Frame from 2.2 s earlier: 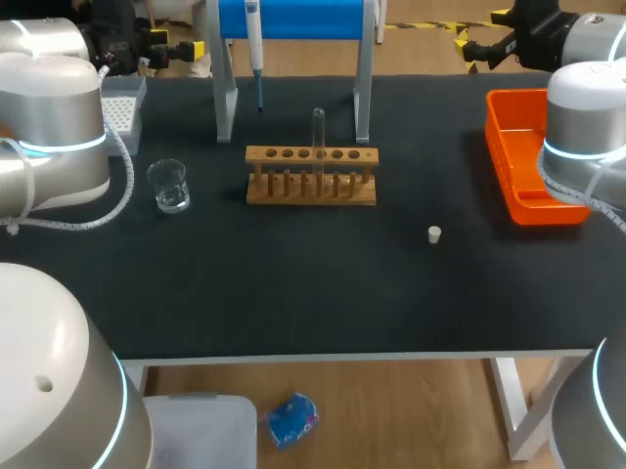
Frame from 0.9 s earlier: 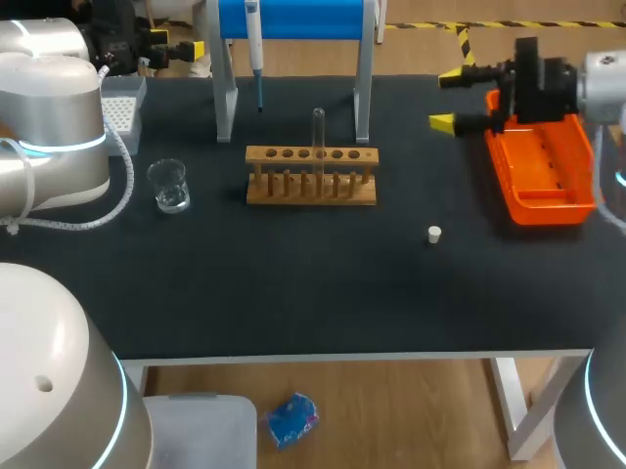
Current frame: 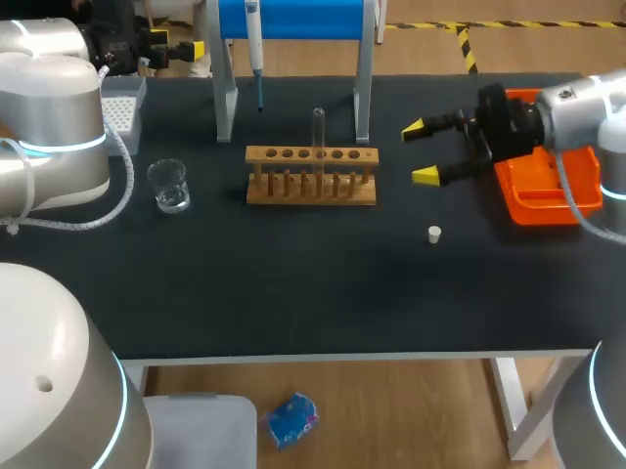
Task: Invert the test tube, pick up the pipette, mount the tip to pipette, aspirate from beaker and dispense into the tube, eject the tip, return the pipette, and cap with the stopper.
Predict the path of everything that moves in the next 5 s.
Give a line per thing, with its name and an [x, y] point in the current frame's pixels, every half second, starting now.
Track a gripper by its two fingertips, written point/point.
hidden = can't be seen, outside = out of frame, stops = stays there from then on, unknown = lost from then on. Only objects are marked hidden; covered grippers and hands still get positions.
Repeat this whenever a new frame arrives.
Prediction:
robot's left gripper: [169, 35]/[201, 45] [181, 33]/[211, 45] [232, 76]/[258, 95] [235, 80]/[260, 99] [251, 135]/[278, 157] stops
robot's right gripper: [409, 176]/[399, 139] [402, 177]/[394, 139] [403, 177]/[394, 139] [403, 177]/[395, 139] [403, 177]/[395, 139] [403, 177]/[395, 139] [392, 171]/[383, 135] [346, 152]/[337, 118] [327, 144]/[317, 112] [312, 147]/[303, 116] [306, 137]/[302, 124]

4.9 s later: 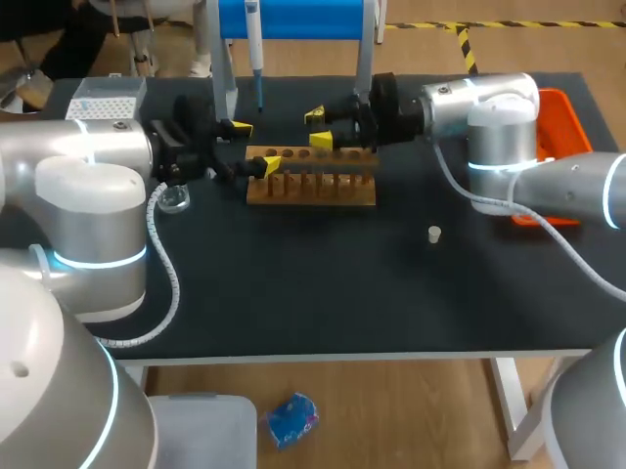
clear glass test tube: [318, 152] [319, 149] [320, 150] [320, 146] [320, 142] [320, 136] [321, 131] [322, 124] [326, 116] [331, 109] [334, 109]
robot's right gripper: [306, 139]/[302, 121] [305, 133]/[303, 127] [307, 134]/[305, 127] [307, 129]/[305, 123] [307, 124]/[305, 117] [307, 116]/[305, 109] [307, 113]/[305, 106] [309, 106]/[307, 99] [312, 94]/[310, 86] [318, 84]/[316, 77] [318, 85]/[316, 77]

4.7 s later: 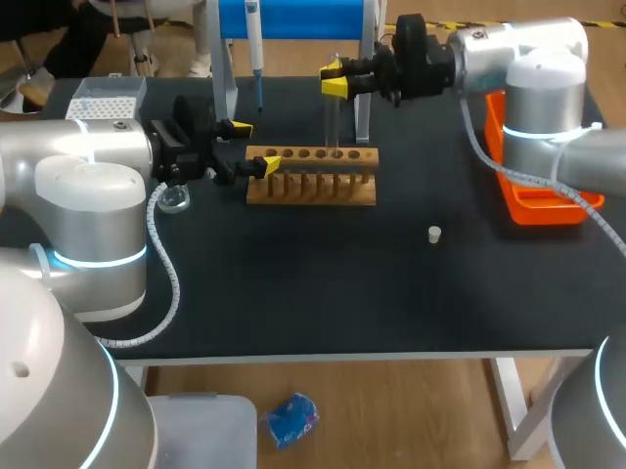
clear glass test tube: [333, 106] [334, 111] [336, 116] [340, 120] [343, 123] [342, 122] [341, 121] [339, 118] [335, 114] stops
robot's left gripper: [253, 131]/[278, 158] [253, 131]/[278, 158] [253, 131]/[278, 158] [253, 131]/[278, 158] [253, 131]/[278, 158] [253, 131]/[278, 158] [253, 129]/[278, 157] [268, 112]/[291, 157] [273, 114]/[293, 166] [277, 103]/[298, 156] [286, 110]/[297, 161]
robot's right gripper: [318, 85]/[316, 77] [322, 80]/[320, 75] [317, 83]/[317, 83] [316, 81]/[316, 86] [323, 85]/[322, 93] [322, 87]/[321, 95] [322, 86]/[321, 95] [320, 87]/[320, 96] [316, 78]/[316, 87] stops

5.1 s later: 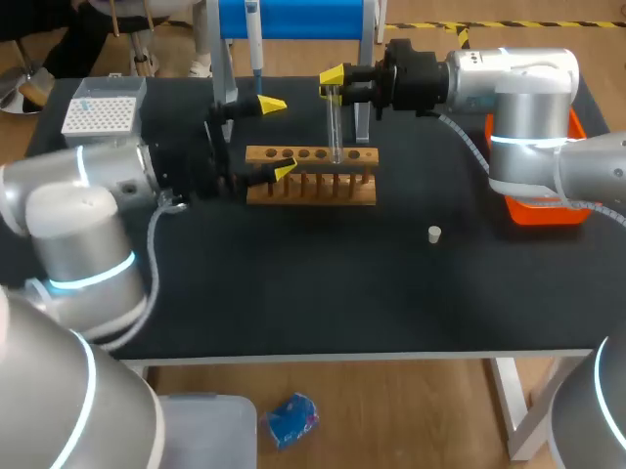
robot's left gripper: [287, 109]/[296, 160] [312, 132]/[314, 176] [321, 132]/[316, 175] [340, 124]/[334, 166] [354, 120]/[348, 162] [353, 109]/[347, 147] [352, 125]/[349, 139] stops
robot's right gripper: [316, 80]/[316, 89] [316, 80]/[316, 89] [316, 80]/[316, 89] [316, 80]/[316, 89] [316, 80]/[316, 89] [316, 80]/[316, 89] [316, 80]/[316, 89] [317, 77]/[316, 92] [317, 64]/[316, 104] [325, 61]/[323, 98] [403, 85]/[396, 102]

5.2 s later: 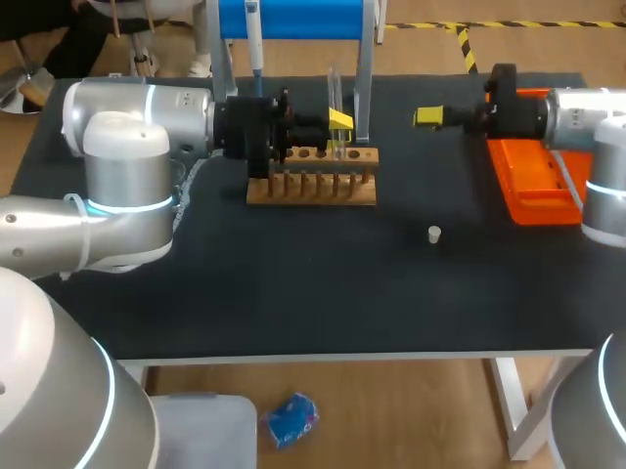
clear glass test tube: [335, 112] [335, 112] [335, 112] [335, 112] [335, 113] [336, 106] [340, 89] [342, 78] [342, 78] [341, 72] [336, 67]
robot's left gripper: [353, 128]/[351, 137] [353, 128]/[351, 137] [353, 128]/[351, 137] [353, 128]/[351, 137] [353, 128]/[351, 137] [352, 110]/[351, 120] [357, 76]/[355, 89] [357, 75]/[355, 88] [357, 75]/[356, 88] [356, 65]/[356, 78] [353, 41]/[353, 51]
robot's right gripper: [414, 113]/[410, 119] [408, 126]/[413, 109] [405, 158]/[409, 120] [397, 163]/[396, 125] [391, 159]/[390, 123] [391, 159]/[390, 123] [391, 159]/[390, 123] [374, 162]/[373, 126] [369, 167]/[368, 131] stops

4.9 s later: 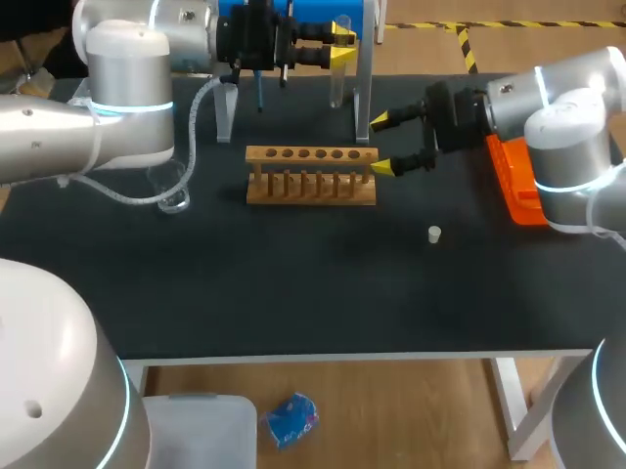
clear glass test tube: [339, 62] [332, 75] [331, 82] [330, 91] [328, 94] [326, 99] [325, 104] [323, 106] [321, 106] [321, 108] [322, 111]
robot's left gripper: [356, 39]/[356, 49] [349, 45]/[349, 53] [346, 52]/[349, 60] [342, 60]/[346, 67] [342, 65]/[345, 72] [337, 75]/[340, 82] [335, 81]/[338, 88] [332, 83]/[335, 90] stops

